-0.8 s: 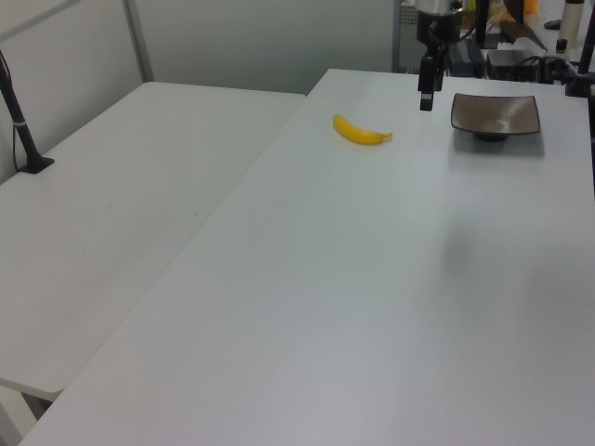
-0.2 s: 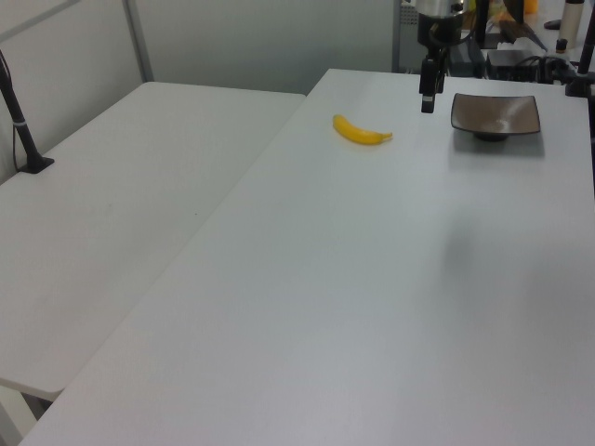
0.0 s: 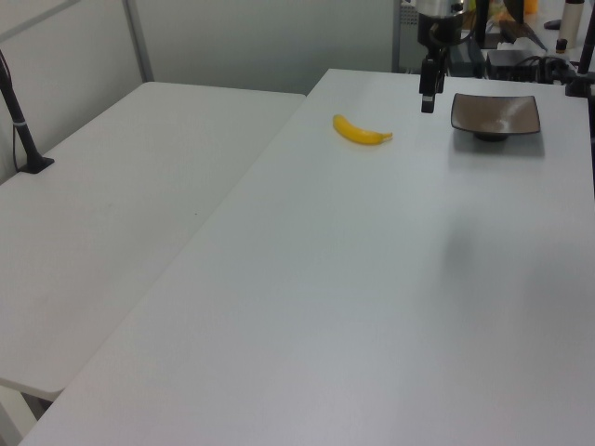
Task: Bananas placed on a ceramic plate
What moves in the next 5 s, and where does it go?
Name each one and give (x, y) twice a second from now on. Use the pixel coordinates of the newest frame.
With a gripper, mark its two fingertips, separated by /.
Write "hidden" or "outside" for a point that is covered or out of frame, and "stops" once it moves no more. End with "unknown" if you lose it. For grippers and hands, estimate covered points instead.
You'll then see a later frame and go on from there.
yellow banana: (360, 134) (360, 134) (360, 134) (360, 134) (360, 134) (360, 134) (360, 134) (360, 134) (360, 133) (359, 128) (365, 114)
gripper: (437, 93)/(428, 112) (437, 98)/(428, 117) (418, 95)/(407, 113) (401, 100)/(386, 117) (389, 92)/(368, 106) (383, 95)/(361, 107) (370, 113)/(349, 125) (365, 121)/(343, 132) (362, 127)/(345, 135) (356, 132)/(349, 136) (357, 112)/(349, 115)

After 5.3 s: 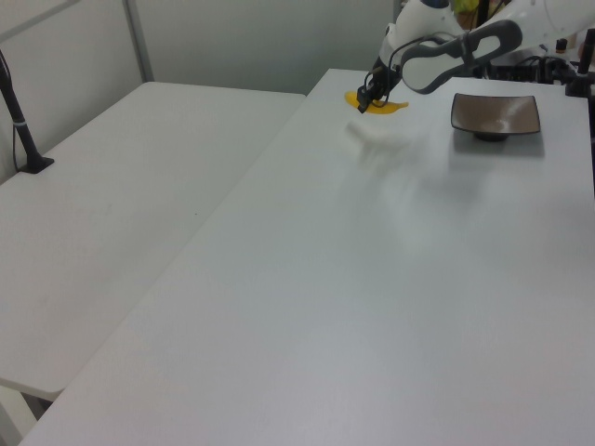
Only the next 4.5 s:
yellow banana: (375, 105) (411, 89) (443, 79) (465, 82) (479, 86) (503, 115) (494, 115) stops
gripper: (369, 107)/(362, 111) (406, 92)/(400, 97) (440, 82)/(435, 88) (464, 84)/(460, 90) (477, 86)/(472, 95) (494, 79)/(482, 97) (470, 78)/(453, 95) (448, 59)/(426, 71) (426, 78)/(408, 91) (422, 94)/(410, 113)

